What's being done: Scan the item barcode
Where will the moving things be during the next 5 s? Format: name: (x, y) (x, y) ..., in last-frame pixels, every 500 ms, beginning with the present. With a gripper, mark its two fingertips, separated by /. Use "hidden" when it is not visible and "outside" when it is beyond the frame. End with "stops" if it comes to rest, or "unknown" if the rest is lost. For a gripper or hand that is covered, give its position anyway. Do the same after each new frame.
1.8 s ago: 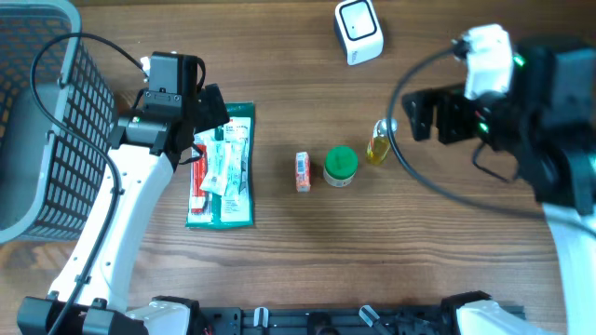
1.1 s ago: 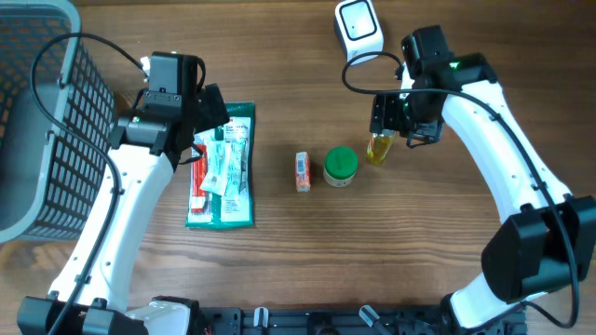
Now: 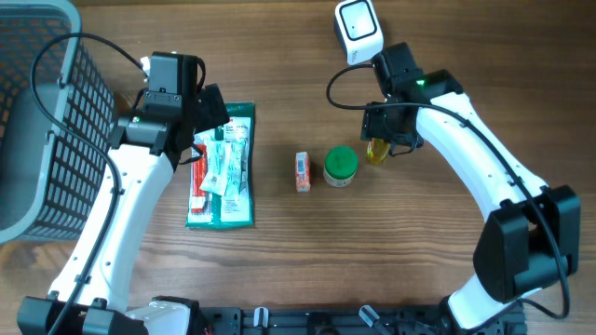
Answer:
yellow bottle with silver cap: (382, 140) (375, 155) (368, 170) (363, 172) (355, 178) (340, 182) (392, 105) hidden (361, 6) (381, 4) (413, 1)
robot's right gripper: (370, 132)/(401, 137) (378, 137)/(391, 139) (385, 161)/(391, 160) (382, 163)/(386, 161) (380, 165)/(383, 162) (357, 182)/(360, 177) (403, 92)/(418, 92) outside (351, 6)/outside (350, 5)/outside (376, 3)/outside

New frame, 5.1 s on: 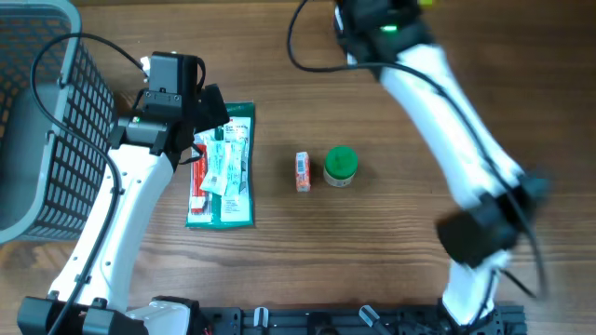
yellow bottle with silver cap: (419, 1) (466, 117) (445, 143) (451, 139) (456, 136) stops
jar with green lid: (341, 167) (341, 167) (341, 167) (341, 167) (341, 167) (341, 167) (357, 169) (366, 174) (368, 174) (367, 174) (357, 172)
robot's right gripper: (399, 3)/outside (460, 108)/(476, 111) (440, 133)/(454, 136) (437, 129)/(477, 134) (368, 118)/(412, 113) (319, 163)/(360, 148) (343, 166)/(373, 162) (349, 170)/(389, 170) (351, 179)/(388, 178) (350, 178)/(383, 178) (353, 179)/(382, 179)

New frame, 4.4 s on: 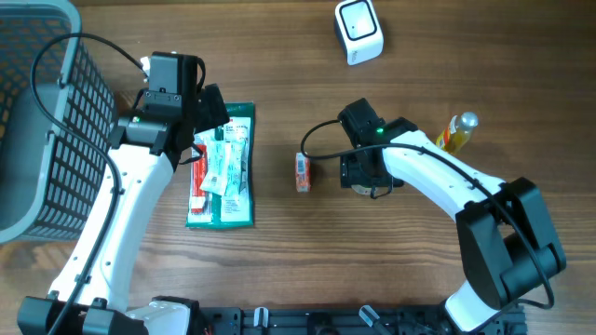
jar with green lid: (368, 174) (358, 172) (337, 192) (328, 215) (326, 218) (336, 168) (361, 71) hidden hidden (370, 27) (387, 104)
robot's right gripper: (350, 179)/(384, 178) (352, 178)/(381, 177) (310, 198)/(338, 206) (310, 214)/(338, 227) (305, 213)/(332, 228) (309, 192)/(336, 200) (351, 62)/(383, 60) outside outside (348, 1)/outside (382, 137)/(412, 137)

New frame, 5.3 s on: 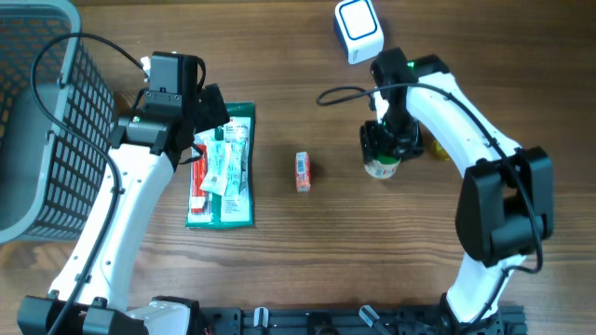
jar with green lid: (384, 158) (390, 158) (400, 159) (416, 162) (420, 163) stops
small red tissue pack: (303, 172) (303, 172) (303, 172) (303, 172) (303, 172) (303, 172) (303, 172) (315, 169) (333, 165) hidden (325, 172)
robot's right gripper: (368, 161)/(397, 159) (380, 168)/(409, 166) (367, 121)/(392, 119) (388, 161)/(393, 161) (356, 152)/(374, 153) (283, 168)/(318, 163) (288, 175)/(314, 171) (299, 173)/(304, 173) (336, 164)/(340, 163) (342, 172)/(350, 171) (318, 173)/(336, 171)

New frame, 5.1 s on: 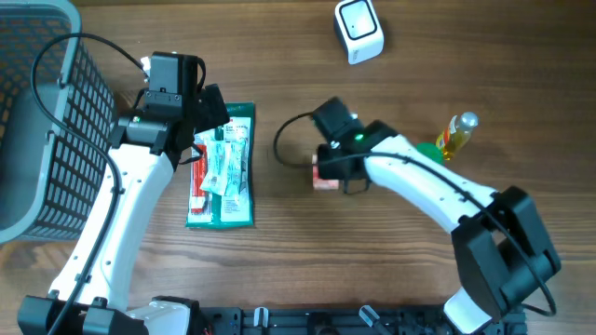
small red tissue pack: (325, 172) (325, 172) (326, 172) (327, 172) (311, 178) (319, 174) (341, 164) (357, 157) hidden hidden hidden
robot's right gripper: (328, 166)/(341, 166) (334, 169)/(344, 171) (332, 173)/(340, 174) (335, 174)/(339, 175) (317, 169)/(317, 169) (328, 173)/(328, 173) (357, 168)/(357, 168) (367, 163)/(367, 163) (400, 80)/(400, 80) (377, 4)/(378, 4) (373, 13)/(374, 13)

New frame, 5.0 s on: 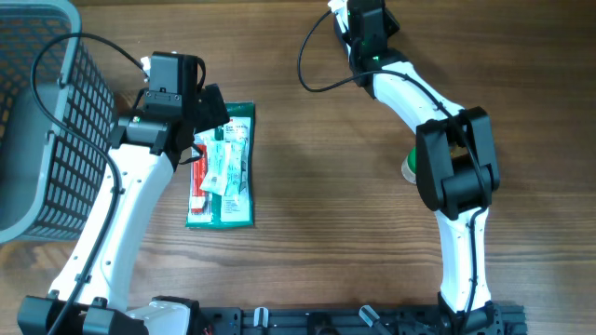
small red tissue pack: hidden (389, 103) (389, 167) stops
light teal wipes packet: (222, 167) (222, 167) (222, 167) (222, 167) (222, 167) (222, 167) (221, 167) (234, 154) (292, 161) stops
robot's left gripper: (164, 116)/(212, 102) (164, 116)/(212, 102) (164, 116)/(212, 102) (164, 116)/(212, 102) (182, 137)/(197, 131) (205, 160)/(212, 158) (194, 157)/(203, 154) (196, 155)/(204, 152) (250, 149)/(255, 148) (276, 167)/(276, 166) (285, 169)/(285, 169)
robot's right gripper: (373, 13)/(374, 13) (395, 100)/(395, 100) (377, 155)/(393, 154) (304, 159)/(318, 158) (263, 144)/(282, 143) (226, 161)/(242, 158) (228, 160)/(242, 158) (248, 144)/(248, 144) (300, 151)/(314, 153) (299, 141)/(299, 141) (292, 144)/(292, 144)

